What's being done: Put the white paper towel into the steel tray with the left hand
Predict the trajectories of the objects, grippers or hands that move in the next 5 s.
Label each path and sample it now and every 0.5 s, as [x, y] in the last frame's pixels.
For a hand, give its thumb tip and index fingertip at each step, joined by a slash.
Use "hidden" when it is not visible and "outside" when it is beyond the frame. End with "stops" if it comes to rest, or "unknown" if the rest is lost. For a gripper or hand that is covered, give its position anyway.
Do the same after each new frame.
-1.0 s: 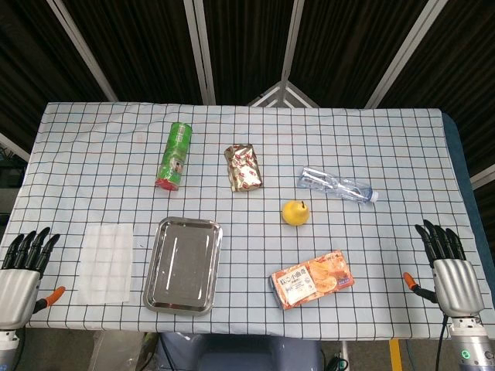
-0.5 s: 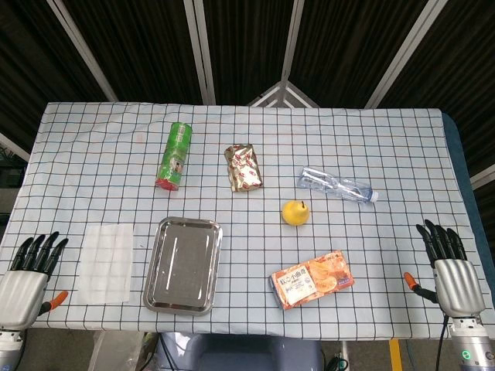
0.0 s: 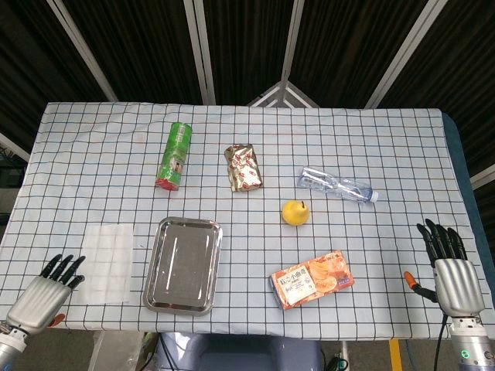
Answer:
white paper towel: [106, 264] [106, 264] [106, 264] [111, 256] [111, 256] [110, 251] [111, 246] [128, 236] [153, 265] [153, 267] [183, 249]
left robot hand: [63, 315]/[83, 277] [65, 305]/[80, 279] [80, 293]/[95, 274] [94, 288]/[108, 271] [98, 291]/[112, 276] [94, 289]/[108, 274] [96, 279]/[106, 262] [125, 240]/[130, 228] [172, 273]/[180, 260] [172, 271]/[180, 259] [183, 265]/[192, 252]

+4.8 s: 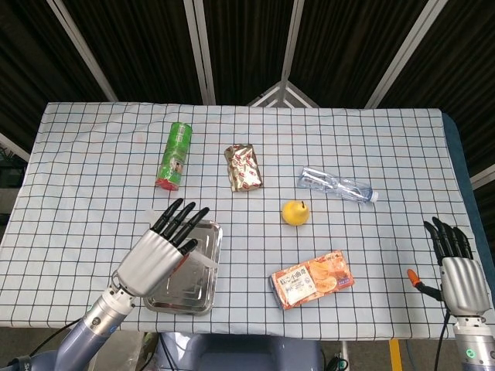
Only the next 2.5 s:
white paper towel: [175, 247] [195, 252] [188, 260] [183, 264] stops
left robot hand: [187, 256]/[196, 243] [177, 279]/[186, 266] [164, 291]/[177, 278] [149, 299]/[170, 279] [132, 300]/[160, 263] [121, 299]/[147, 254]

